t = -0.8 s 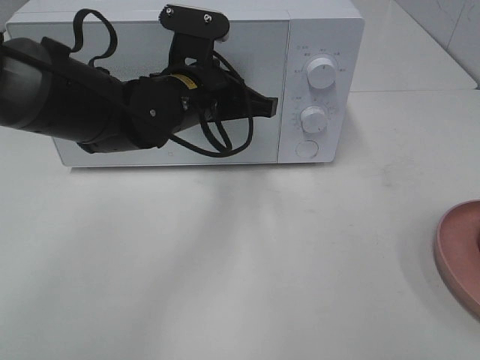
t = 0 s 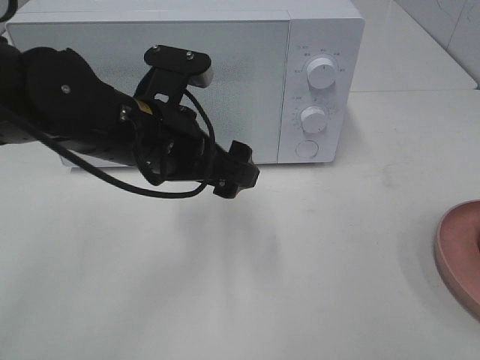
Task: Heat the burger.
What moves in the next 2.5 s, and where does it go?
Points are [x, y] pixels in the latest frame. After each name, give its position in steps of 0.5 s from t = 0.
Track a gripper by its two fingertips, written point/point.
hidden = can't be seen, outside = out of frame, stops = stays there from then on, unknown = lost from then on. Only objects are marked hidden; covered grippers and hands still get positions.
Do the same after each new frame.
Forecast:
gripper: [253, 181]/[257, 173] [161, 223]/[169, 211] [16, 183]/[25, 170] outside outside outside

